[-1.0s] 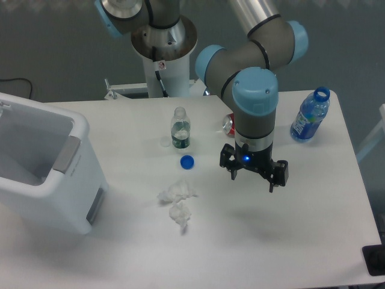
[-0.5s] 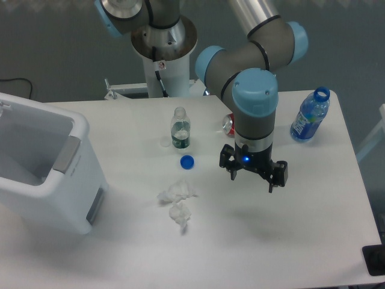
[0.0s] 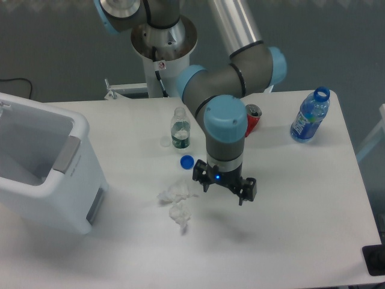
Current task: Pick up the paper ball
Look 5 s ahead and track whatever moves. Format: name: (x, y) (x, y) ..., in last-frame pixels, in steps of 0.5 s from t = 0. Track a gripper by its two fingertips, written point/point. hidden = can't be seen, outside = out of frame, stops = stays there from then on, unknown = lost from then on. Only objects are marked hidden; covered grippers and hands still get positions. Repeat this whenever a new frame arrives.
crumpled white paper ball: (177, 192) (177, 192) (177, 192) (177, 192) (177, 193) (177, 194) (177, 194) (181, 197) (194, 201) (214, 201) (236, 201)
gripper: (239, 201)/(207, 189) (215, 208)/(186, 194) (210, 202)/(183, 187) (198, 200)/(172, 184) (194, 198)/(176, 187) (190, 196)/(180, 190) (189, 195)/(183, 191) (189, 198)/(185, 195) (198, 195)/(195, 194) (220, 191)/(216, 189) (241, 192)/(241, 192)

